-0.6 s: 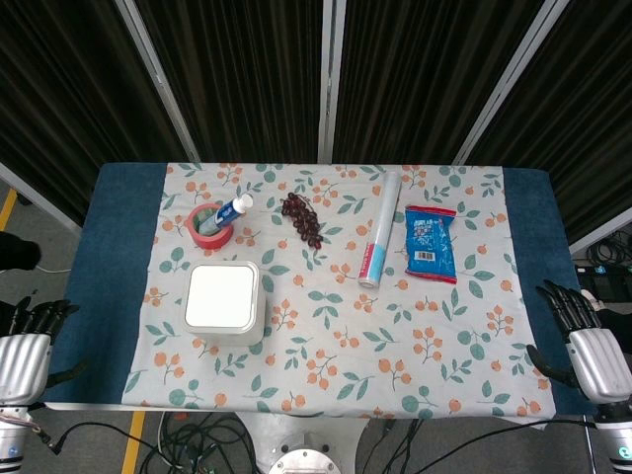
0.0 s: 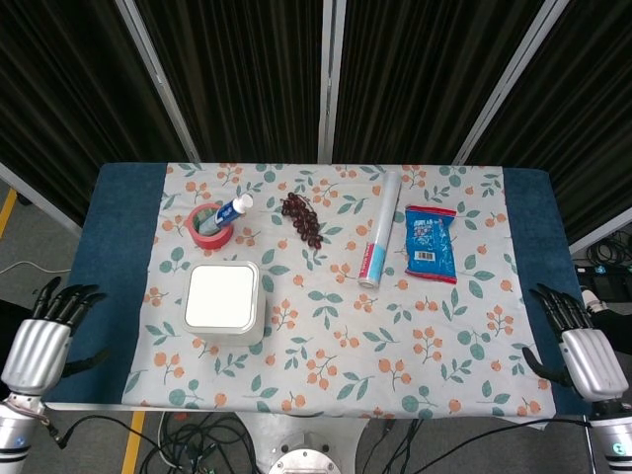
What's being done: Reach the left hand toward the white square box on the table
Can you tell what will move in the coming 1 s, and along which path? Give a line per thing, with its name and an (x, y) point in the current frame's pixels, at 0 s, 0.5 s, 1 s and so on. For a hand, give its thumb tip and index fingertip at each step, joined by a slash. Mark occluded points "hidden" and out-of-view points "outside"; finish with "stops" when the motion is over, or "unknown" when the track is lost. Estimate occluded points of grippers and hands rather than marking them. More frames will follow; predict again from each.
left robot hand: (109, 352)/(107, 294) (186, 353)/(214, 306) (188, 350)/(215, 302)

